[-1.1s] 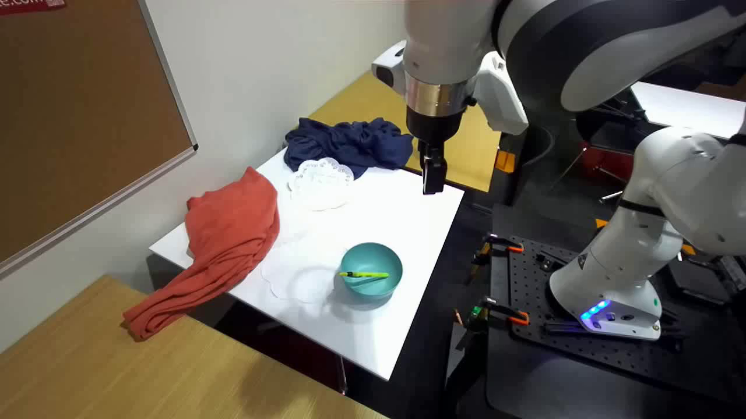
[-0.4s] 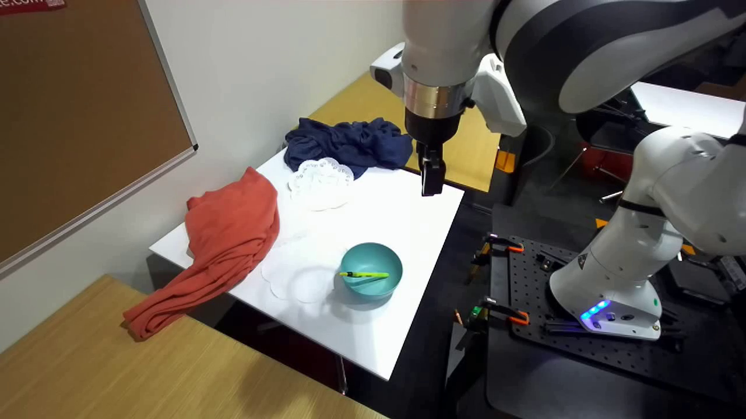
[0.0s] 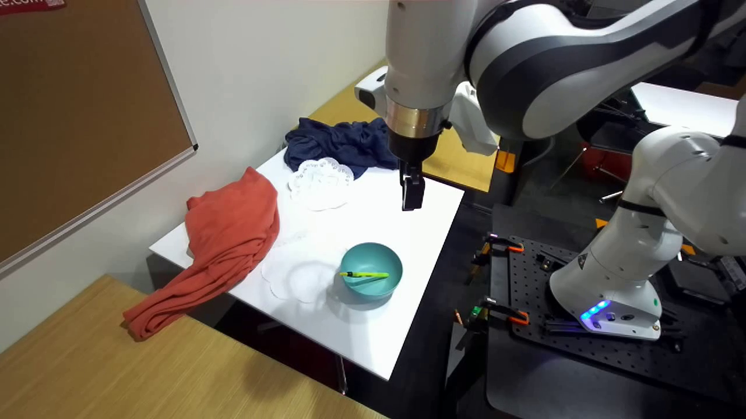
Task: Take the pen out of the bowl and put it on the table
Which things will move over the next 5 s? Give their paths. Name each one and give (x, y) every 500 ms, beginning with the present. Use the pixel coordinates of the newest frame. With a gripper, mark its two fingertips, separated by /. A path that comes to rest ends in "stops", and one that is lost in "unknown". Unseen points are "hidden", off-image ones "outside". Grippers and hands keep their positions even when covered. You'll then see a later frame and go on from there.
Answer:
yellow-green pen: (364, 275) (364, 275) (364, 275) (364, 275) (364, 275) (364, 275) (364, 275) (363, 274) (359, 257) (363, 221) (373, 204)
gripper: (400, 169)/(406, 207) (385, 202)/(390, 236) (374, 233)/(377, 262) (371, 244)/(372, 272) (365, 250)/(367, 277) (361, 254)/(364, 281) (359, 266)/(361, 282) (358, 273)/(358, 277) (352, 257)/(352, 261) (357, 211)/(356, 215) (368, 198)/(366, 202)

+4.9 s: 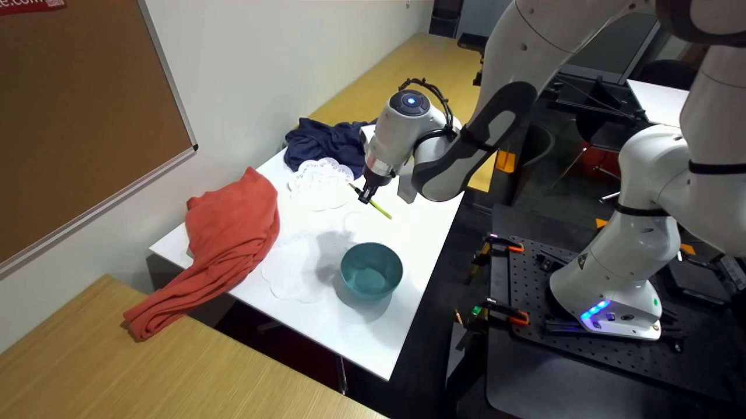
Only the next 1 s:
yellow-green pen: (371, 201) (377, 210) (380, 227)
gripper: (366, 197)/(364, 200) (374, 206)/(372, 209) (378, 206)/(371, 216)

